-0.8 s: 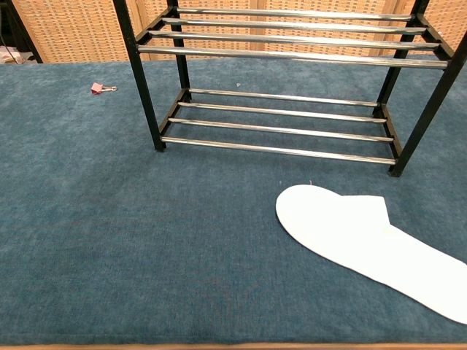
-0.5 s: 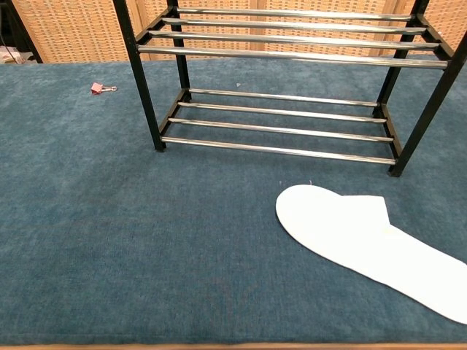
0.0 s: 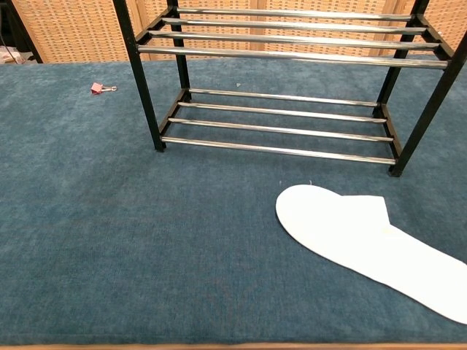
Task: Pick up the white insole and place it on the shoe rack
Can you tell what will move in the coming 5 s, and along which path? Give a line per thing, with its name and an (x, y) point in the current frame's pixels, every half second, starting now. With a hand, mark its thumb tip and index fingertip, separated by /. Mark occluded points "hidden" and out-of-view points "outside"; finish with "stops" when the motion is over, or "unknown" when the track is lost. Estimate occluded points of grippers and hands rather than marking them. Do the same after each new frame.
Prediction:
white slipper (insole): (375, 248) (375, 248) (375, 248) (378, 244) (390, 226) (384, 174) (379, 90) (377, 35) (393, 38) (396, 41) (385, 35)
five-fingered robot hand: outside (457, 249)/(377, 180) (411, 244)/(349, 192) (370, 235)/(327, 202) (354, 213)/(332, 203) (350, 161)/(322, 148) (349, 82)/(321, 68) (343, 31)/(325, 15) (360, 4)/(346, 0) stops

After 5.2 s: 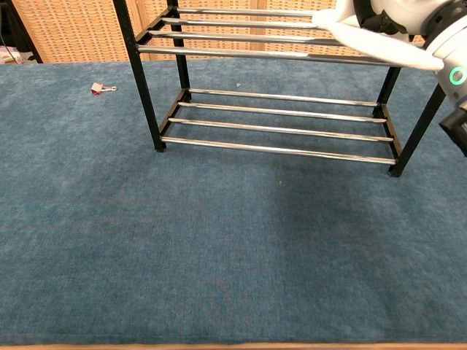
white slipper (insole): (376, 31) (369, 28) (354, 10) (340, 0) (337, 0) (333, 2) (324, 12) (331, 26) stops
five-fingered robot hand: (356, 1)/(344, 0) (356, 0)/(344, 0) (353, 0)/(341, 0) outside outside outside (335, 3)/(322, 0) (339, 2)/(327, 0) (336, 3)/(325, 0) (331, 5)/(321, 0) (316, 30)/(314, 0)

